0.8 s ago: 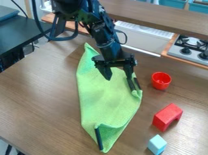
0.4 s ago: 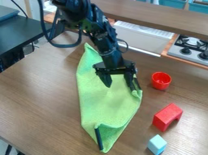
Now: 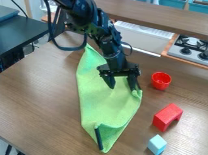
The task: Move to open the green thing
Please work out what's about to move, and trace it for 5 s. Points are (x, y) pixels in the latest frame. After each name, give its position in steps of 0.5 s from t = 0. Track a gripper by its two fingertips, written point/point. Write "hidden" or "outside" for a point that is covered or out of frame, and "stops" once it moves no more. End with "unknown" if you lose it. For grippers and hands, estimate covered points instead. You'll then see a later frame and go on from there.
green cloth: (107, 97) (107, 97) (107, 97) (107, 97) (107, 97) (109, 97) (109, 97) (108, 97) (104, 97) (95, 103) (89, 104)
black robot gripper: (112, 89)/(133, 89) (113, 88)/(134, 88) (115, 88)/(135, 87) (117, 87)/(135, 87) (124, 89)/(132, 89) (129, 91)/(132, 90) (125, 80)/(129, 79) (102, 83)/(106, 81) (74, 85)/(78, 83) (57, 84)/(60, 82) (48, 83)/(51, 81)

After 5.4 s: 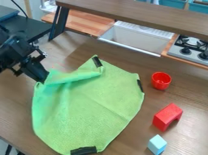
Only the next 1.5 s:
black robot gripper: (42, 83)/(45, 81) (40, 82)/(44, 80) (37, 78)/(41, 76) (31, 74)/(35, 73)

